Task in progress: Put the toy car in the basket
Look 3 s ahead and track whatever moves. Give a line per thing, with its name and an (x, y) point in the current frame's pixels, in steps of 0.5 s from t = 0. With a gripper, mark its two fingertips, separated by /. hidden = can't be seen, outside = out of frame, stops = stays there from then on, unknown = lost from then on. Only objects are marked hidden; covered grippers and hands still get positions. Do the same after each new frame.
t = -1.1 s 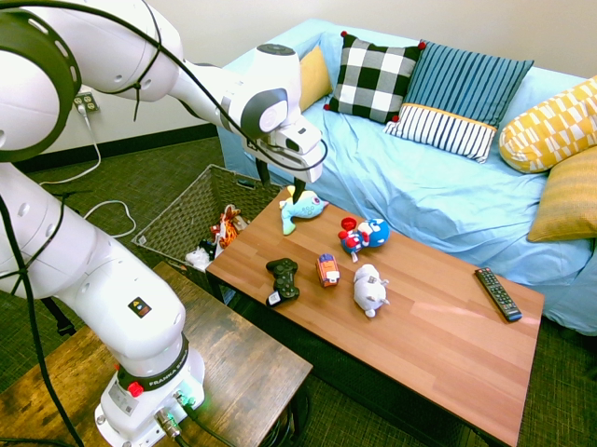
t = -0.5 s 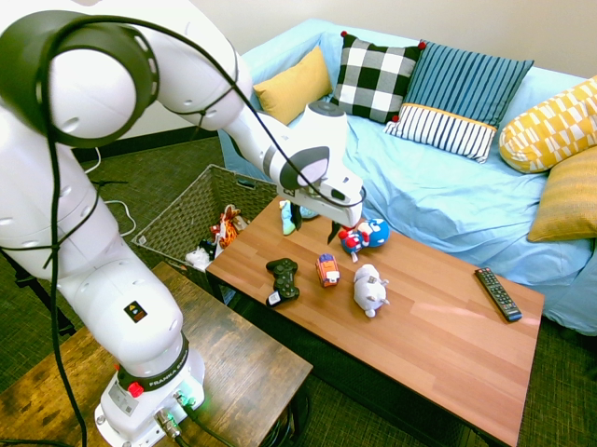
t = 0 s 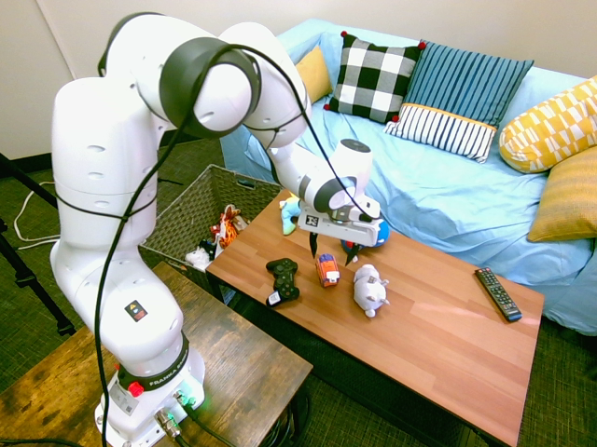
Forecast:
orange toy car: (327, 270) (327, 270) (327, 270) (330, 271) (298, 214) (252, 188) (201, 173)
gripper: (345, 263)/(317, 255) (343, 267)/(316, 261) (342, 268)/(316, 263) (340, 268)/(323, 265) (327, 220)/(312, 218) (200, 150)/(185, 151) (203, 164)/(190, 165)

